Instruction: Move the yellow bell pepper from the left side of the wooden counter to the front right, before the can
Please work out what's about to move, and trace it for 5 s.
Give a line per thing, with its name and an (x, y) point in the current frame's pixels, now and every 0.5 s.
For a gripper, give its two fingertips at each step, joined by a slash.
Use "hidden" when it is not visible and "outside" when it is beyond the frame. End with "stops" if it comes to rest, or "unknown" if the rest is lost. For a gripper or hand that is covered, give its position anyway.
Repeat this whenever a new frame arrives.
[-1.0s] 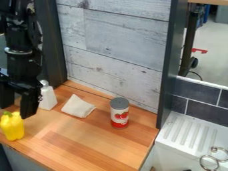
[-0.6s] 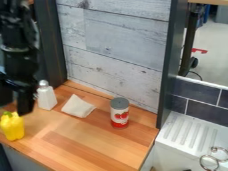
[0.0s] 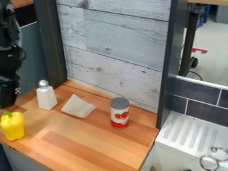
yellow bell pepper: (12, 126) (12, 126) (12, 126) (12, 126) (11, 127) (33, 117) (61, 147) (84, 150) (94, 155) (98, 157) (102, 159)
black robot gripper: (0, 97)/(7, 106) (0, 105)/(12, 114) (0, 109)/(16, 117) (2, 112)/(12, 117) (4, 114)/(9, 117) (24, 104)/(29, 106) (54, 133)/(59, 135) (75, 137)/(80, 139) (86, 143)/(91, 146) (87, 141)/(93, 144) (67, 116)/(83, 123)

